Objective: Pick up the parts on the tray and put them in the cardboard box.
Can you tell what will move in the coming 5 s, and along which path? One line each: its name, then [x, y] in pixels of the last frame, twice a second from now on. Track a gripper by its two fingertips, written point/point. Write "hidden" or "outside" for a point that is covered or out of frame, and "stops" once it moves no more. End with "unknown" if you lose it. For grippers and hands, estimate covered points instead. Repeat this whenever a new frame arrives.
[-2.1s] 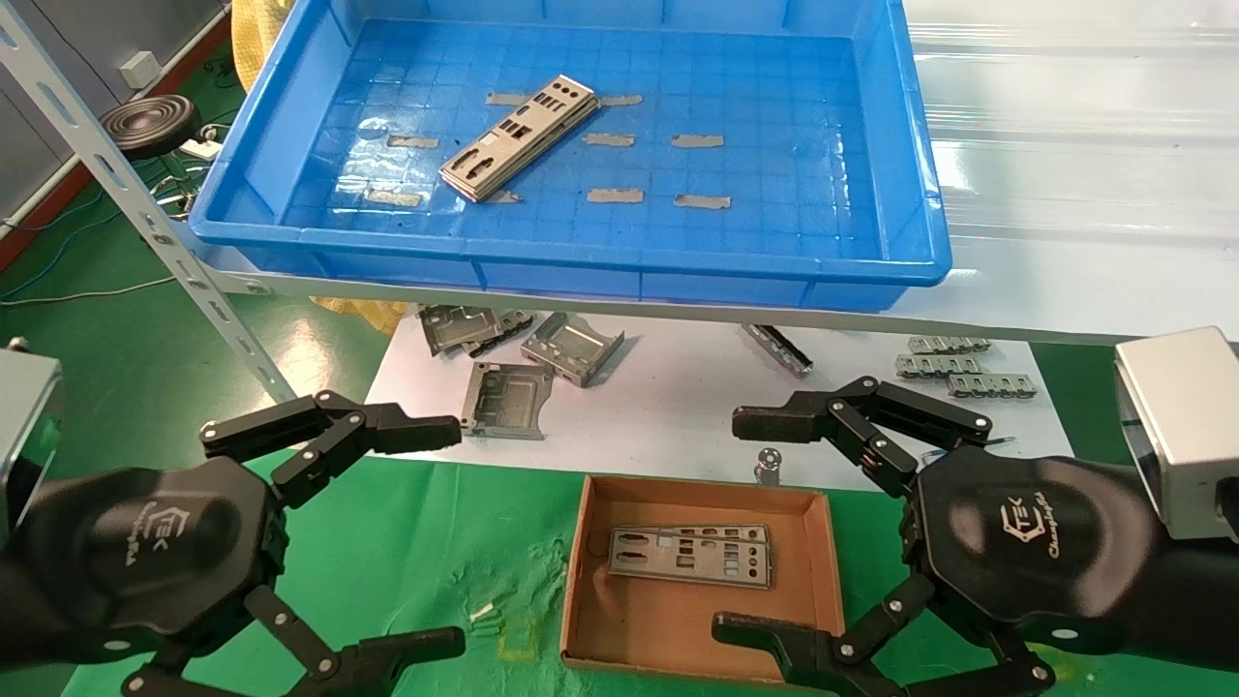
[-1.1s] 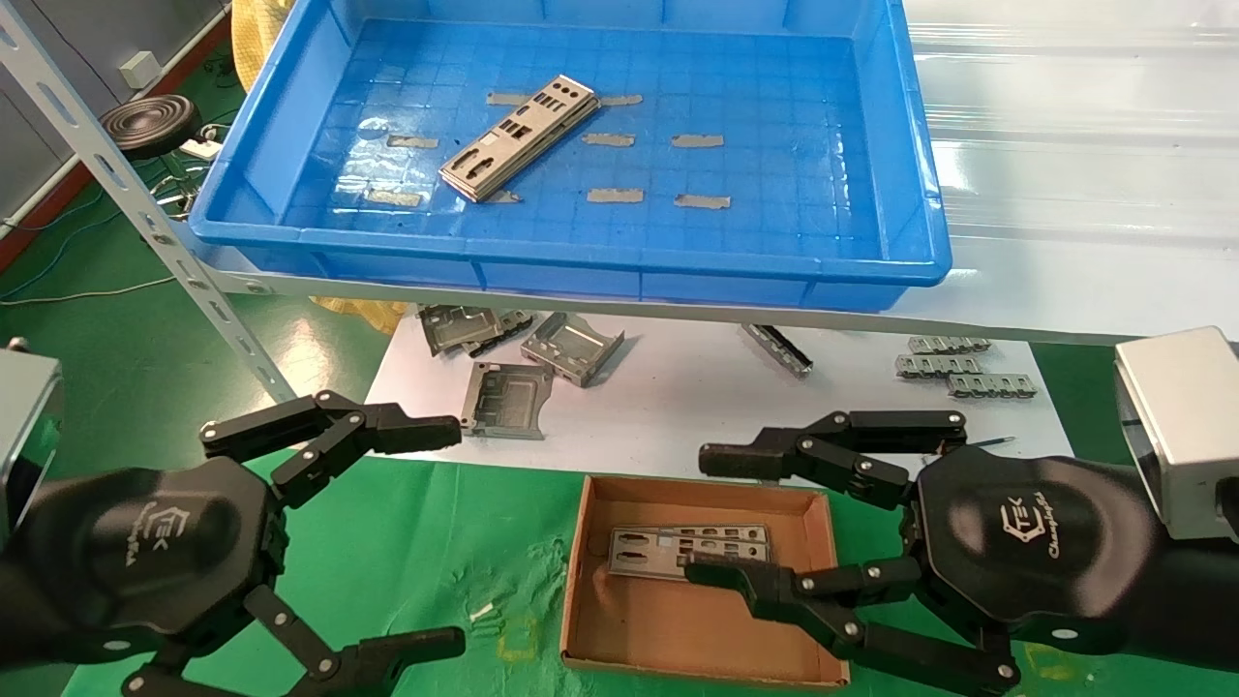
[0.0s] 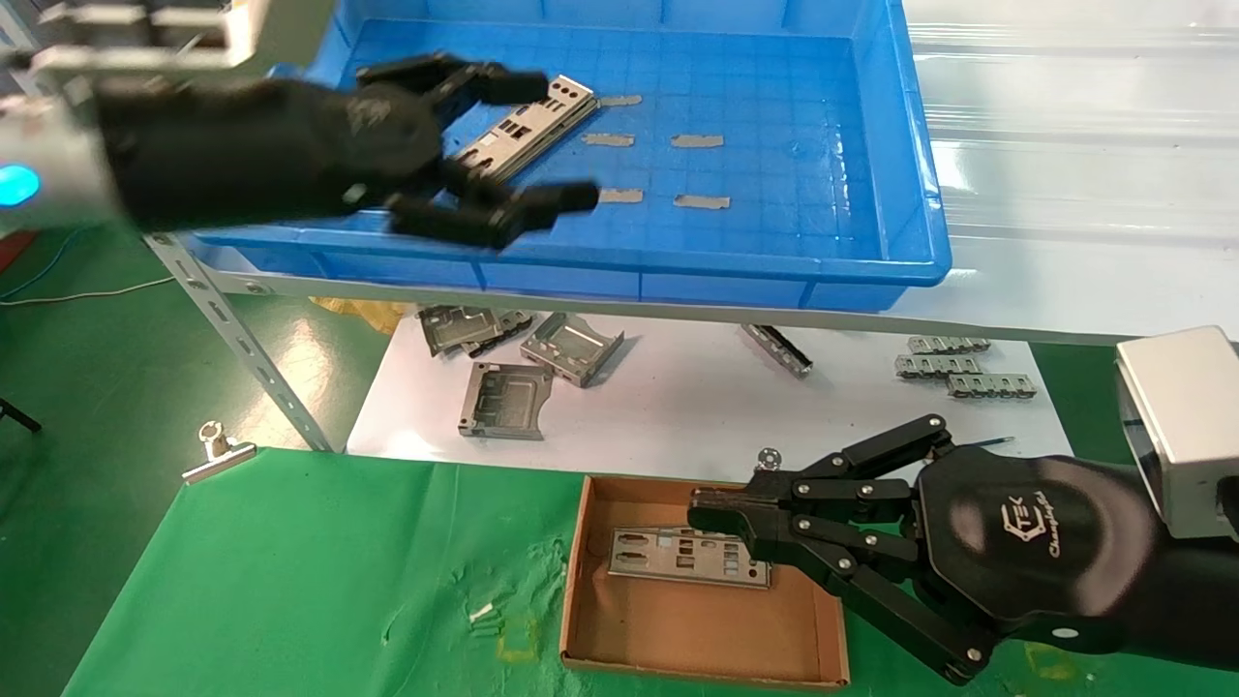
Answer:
robot's left gripper: [569, 184]/[528, 98] [572, 86]/[514, 31] [567, 127]/[511, 76] [563, 148]/[509, 99] [563, 144]/[518, 105] [556, 123]/[529, 101] [553, 113]/[531, 95] [556, 120]/[528, 97] [556, 119]/[527, 96] [552, 102]/[539, 92] [550, 100]/[545, 95]
robot's right gripper: [760, 522]/[760, 514] [760, 522]/[760, 514] [760, 523]/[760, 514] [760, 535]/[762, 503] [770, 572]/[774, 473] [787, 604]/[790, 453] stops

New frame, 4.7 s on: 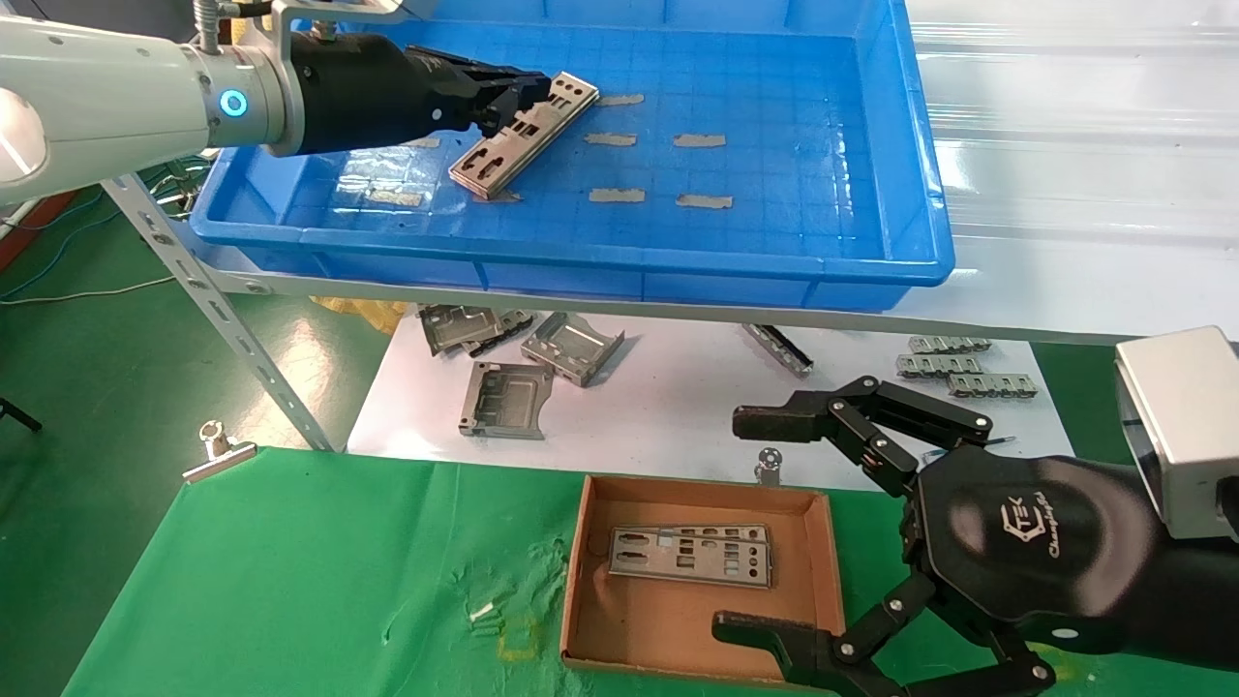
silver metal I/O shield plate: [525, 132] [525, 132] [525, 132] [525, 132] [529, 132] [549, 110] [569, 88] [612, 234] [670, 492] [686, 522] [690, 526]
robot's left gripper: [550, 99]/[543, 92] [552, 101]/[544, 94] [562, 115]/[535, 90] [571, 137]/[531, 101] [565, 129]/[538, 105] [558, 83]/[537, 64] [586, 45]/[565, 22] [636, 227]/[629, 190] [667, 506]/[670, 467] [703, 572]/[707, 538] [706, 522]/[708, 490]

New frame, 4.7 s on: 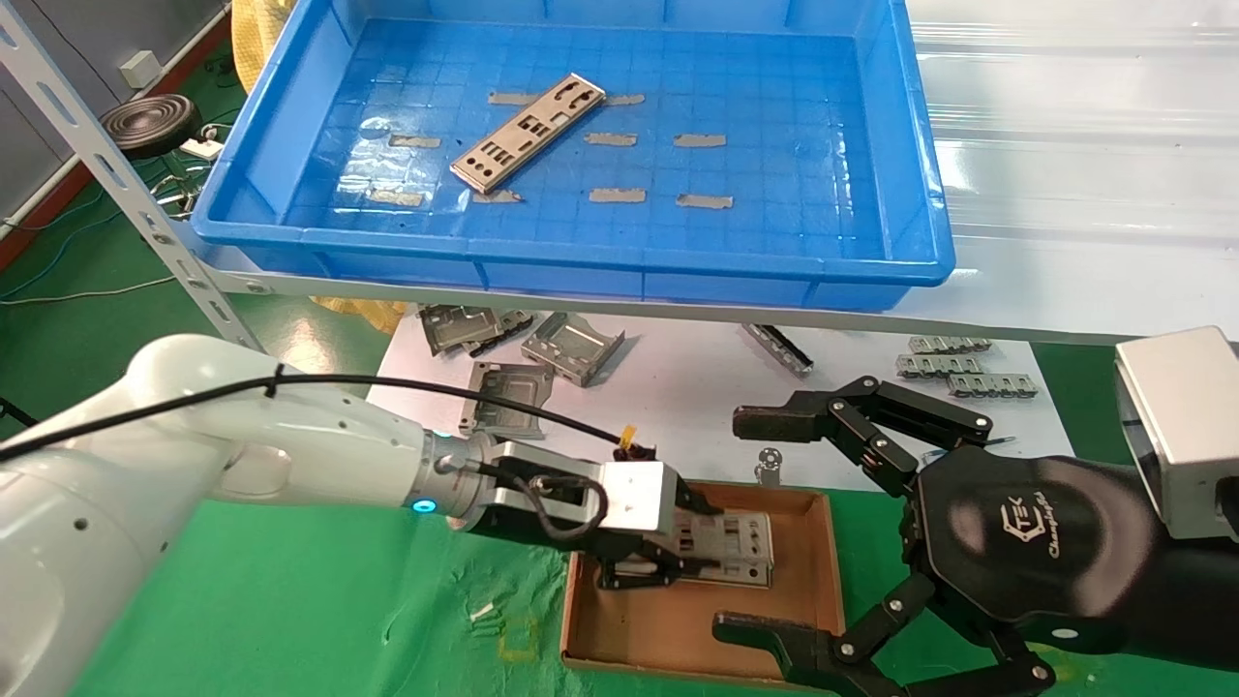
silver metal I/O shield plate: [693, 534] [688, 520] [683, 505] stops
robot's left gripper: [707, 546]/[709, 514] [709, 523]/[710, 488] [722, 545]/[723, 482] [741, 558]/[731, 456] [733, 556]/[721, 447] [689, 542]/[674, 430] [612, 536]/[598, 416] [522, 557]/[512, 420] [440, 618]/[439, 451] stops

